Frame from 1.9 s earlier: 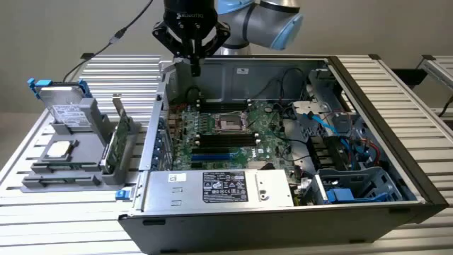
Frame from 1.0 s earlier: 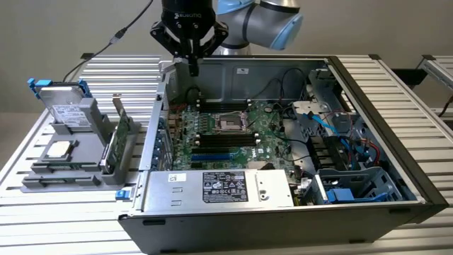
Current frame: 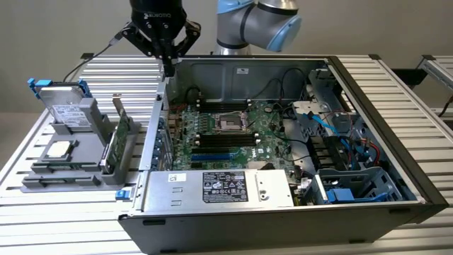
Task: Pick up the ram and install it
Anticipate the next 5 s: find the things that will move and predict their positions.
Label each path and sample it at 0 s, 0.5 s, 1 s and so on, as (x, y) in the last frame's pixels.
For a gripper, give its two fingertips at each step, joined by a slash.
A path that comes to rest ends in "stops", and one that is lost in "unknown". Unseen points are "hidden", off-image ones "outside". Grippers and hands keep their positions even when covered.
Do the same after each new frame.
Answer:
gripper: (171, 73)/(171, 73) (159, 73)/(159, 73) (147, 75)/(147, 75) (137, 77)/(137, 77) (124, 81)/(124, 81) (114, 83)/(114, 83) (105, 85)/(104, 85) (94, 87)/(94, 87) (81, 89)/(81, 89) (67, 91)/(67, 91) (53, 93)/(53, 93)

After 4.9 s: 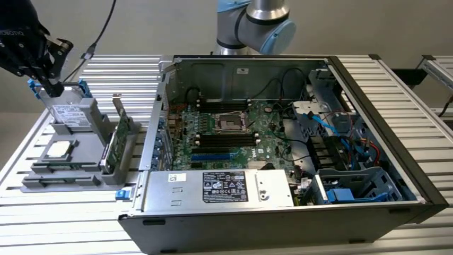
gripper: (56, 92)/(56, 92) (44, 94)/(44, 94) (43, 94)/(43, 94) (43, 94)/(43, 94) (43, 94)/(43, 94) (43, 93)/(43, 93) (43, 94)/(43, 94) (43, 94)/(43, 94) stops

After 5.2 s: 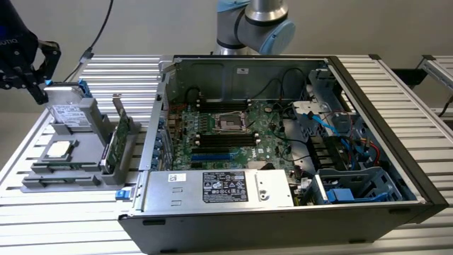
gripper: (43, 99)/(43, 99) (43, 100)/(42, 100) (43, 102)/(42, 102) (43, 103)/(43, 103) (43, 105)/(43, 105) (43, 106)/(43, 106) (44, 108)/(44, 108) (44, 109)/(44, 109) stops

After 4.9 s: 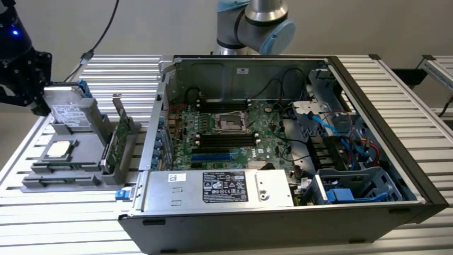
gripper: (42, 112)/(42, 112) (42, 113)/(42, 113) (42, 114)/(41, 114) (40, 116)/(40, 116) (41, 114)/(38, 118) (42, 116)/(37, 124) (41, 122)/(36, 130) (42, 128)/(37, 137) (43, 134)/(38, 143) (45, 139)/(40, 147) (46, 143)/(42, 152)

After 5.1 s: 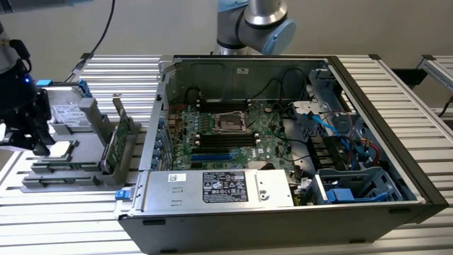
gripper: (47, 144)/(42, 153) (49, 148)/(44, 157) (50, 153)/(46, 161) (52, 157)/(48, 166) (53, 161)/(50, 170) (55, 165)/(51, 174) (57, 168)/(53, 177) (59, 170)/(56, 179) (61, 171)/(57, 180) stops

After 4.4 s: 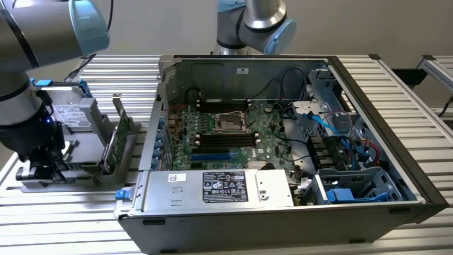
green RAM stick: (61, 181) (61, 181) (61, 181) (61, 181) (61, 181) (61, 181) (61, 181) (60, 180) (59, 179) (57, 175) (54, 170)
gripper: (61, 171)/(58, 180) (62, 172)/(59, 181) (64, 175)/(61, 183) (67, 176)/(64, 185) (67, 176)/(64, 185) (66, 180)/(65, 181) (66, 180)/(65, 181) (65, 179)/(65, 181) (64, 177)/(63, 179) (61, 174)/(61, 176) (57, 170)/(56, 171)

